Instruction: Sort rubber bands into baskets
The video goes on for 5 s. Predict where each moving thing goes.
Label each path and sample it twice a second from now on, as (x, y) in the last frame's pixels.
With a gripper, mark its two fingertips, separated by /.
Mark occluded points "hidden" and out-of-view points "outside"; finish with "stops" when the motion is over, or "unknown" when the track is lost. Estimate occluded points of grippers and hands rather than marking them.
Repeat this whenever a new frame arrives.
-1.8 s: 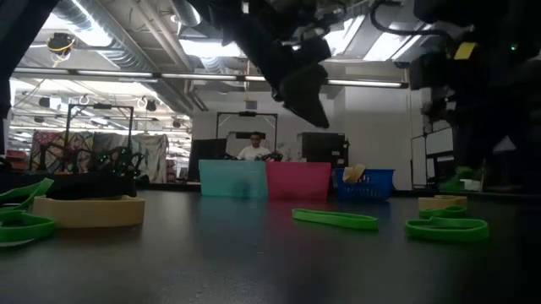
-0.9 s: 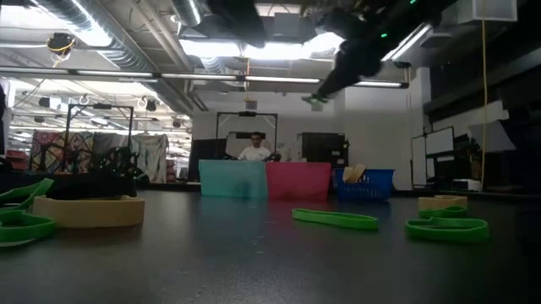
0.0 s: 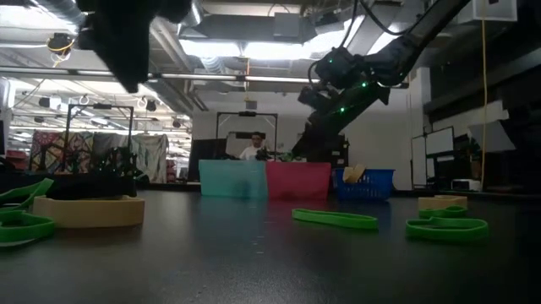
black rubber band: (64, 183) (64, 183) (64, 183) (64, 183) (65, 176) (88, 152) (186, 110) (220, 122) (228, 142) (236, 162) hidden
left gripper: (135, 92)/(129, 90) (102, 136)/(96, 133) (106, 186)/(100, 181) (105, 195)/(100, 191) (114, 181)/(110, 180) (148, 140)/(143, 138) (213, 72)/(209, 71) (239, 87)/(235, 86) (246, 110)/(242, 109) (253, 133)/(249, 133) (256, 138)/(250, 139)
right gripper: (291, 154)/(294, 156) (288, 155)/(304, 159) (288, 155)/(304, 159) (288, 155)/(304, 159) (288, 155)/(304, 159) (286, 154)/(301, 157) (277, 144)/(287, 145) (282, 123)/(289, 126) (355, 148)/(372, 150) (428, 174)/(454, 173) (447, 188)/(469, 187)

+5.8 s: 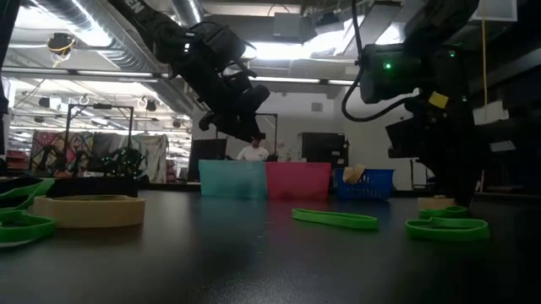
tan rubber band: (444, 203) (441, 182) (383, 144) (370, 141) (357, 138) (352, 150) (355, 167) (356, 173) stops
black rubber band: (78, 188) (78, 188) (78, 188) (78, 188) (78, 188) (78, 188) (78, 188) (78, 188) (78, 188) (84, 180) (128, 154)
green rubber band: (25, 194) (25, 194) (25, 194) (25, 194) (25, 194) (25, 194) (25, 194) (25, 194) (25, 194) (27, 189) (64, 186)
left gripper: (260, 140)/(250, 142) (264, 139)/(253, 140) (272, 133)/(261, 137) (289, 117)/(279, 123) (304, 101)/(294, 109) (286, 94)/(278, 107) (217, 117)/(212, 130) (162, 152)/(158, 161) (133, 187)/(127, 188) (132, 183)/(127, 183) (174, 140)/(168, 140)
right gripper: (456, 205)/(466, 206) (440, 165)/(445, 165) (381, 117)/(385, 117) (365, 119)/(369, 119) (351, 120)/(354, 120) stops

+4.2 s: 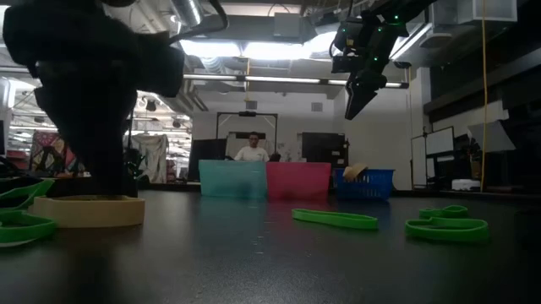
black rubber band: (78, 188) (88, 174) (171, 136) (246, 107) (268, 104) hidden hidden hidden hidden hidden hidden
tan rubber band: (89, 211) (89, 209) (109, 209) (125, 209) stops
green rubber band: (25, 194) (29, 186) (103, 188) (163, 192) stops
left gripper: (121, 201)/(115, 199) (140, 172)/(134, 171) (208, 112)/(203, 112) (264, 72)/(258, 72) (274, 76)/(268, 76) (270, 88)/(264, 89) (263, 102)/(255, 104) (256, 116)/(246, 119) stops
right gripper: (345, 117)/(350, 120) (350, 119)/(354, 121) (346, 116)/(350, 118) (355, 115)/(363, 116) (390, 119)/(405, 115) (409, 138)/(430, 135) (425, 161)/(451, 159) (440, 184)/(472, 184) (441, 200)/(473, 206) (443, 208)/(471, 216) (457, 213)/(467, 216)

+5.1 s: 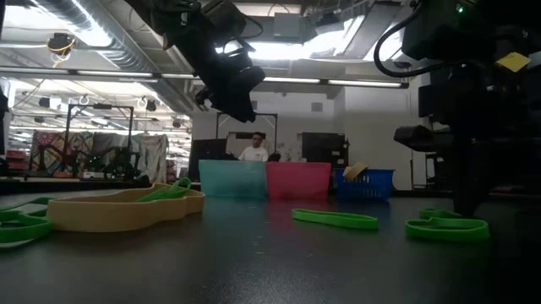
green rubber band: (442, 214) (417, 204) (390, 194) (343, 179) (304, 152) (300, 141) hidden hidden hidden hidden hidden
left gripper: (254, 119)/(244, 122) (260, 117)/(250, 119) (266, 113)/(257, 115) (274, 104)/(265, 108) (278, 92)/(270, 98) (247, 97)/(238, 106) (202, 100)/(194, 112) (130, 104)/(120, 113) (79, 130)/(70, 133) (58, 163)/(51, 164) (38, 196)/(32, 195)
right gripper: (460, 215)/(467, 216) (428, 196)/(434, 197) (390, 180)/(395, 181) (335, 165)/(339, 167) (305, 139)/(308, 141) (305, 128)/(308, 130) (307, 130)/(312, 133) (308, 130)/(312, 135) stops

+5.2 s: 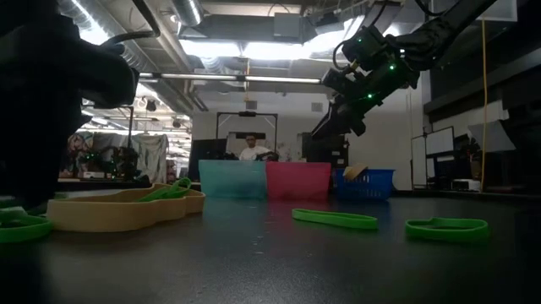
green rubber band: (29, 204) (120, 138) (245, 89) (286, 113) (288, 148) hidden hidden hidden hidden hidden hidden
left gripper: (30, 209)/(25, 208) (134, 138)/(129, 137) (258, 87)/(254, 86) (293, 103)/(289, 103) (295, 142)/(290, 142) (296, 153)/(291, 154) (297, 155)/(290, 157) stops
right gripper: (310, 133)/(314, 139) (310, 133)/(314, 139) (316, 122)/(320, 127) (343, 98)/(347, 101) (371, 86)/(375, 90) outside outside outside outside outside outside

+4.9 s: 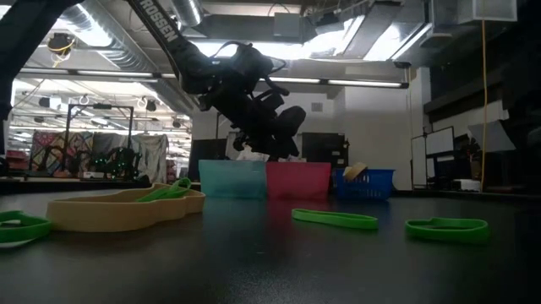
black rubber band: hidden hidden (448, 157) (326, 118) (288, 132) (250, 146) (241, 165) (233, 182) stops
green rubber band: hidden hidden (481, 217) (374, 208) stops
left gripper: (298, 155)/(286, 158) (302, 139)/(291, 142) (292, 92)/(283, 97) (255, 56)/(247, 64) (233, 46)/(225, 55) (210, 35)/(203, 46) (141, 69)/(125, 82) (36, 122)/(12, 128) outside outside outside
right gripper: outside outside (431, 127)/(437, 129) (325, 89)/(330, 92) (288, 107)/(293, 110) (251, 125)/(255, 128) (246, 141)/(250, 147) (249, 147)/(252, 156) stops

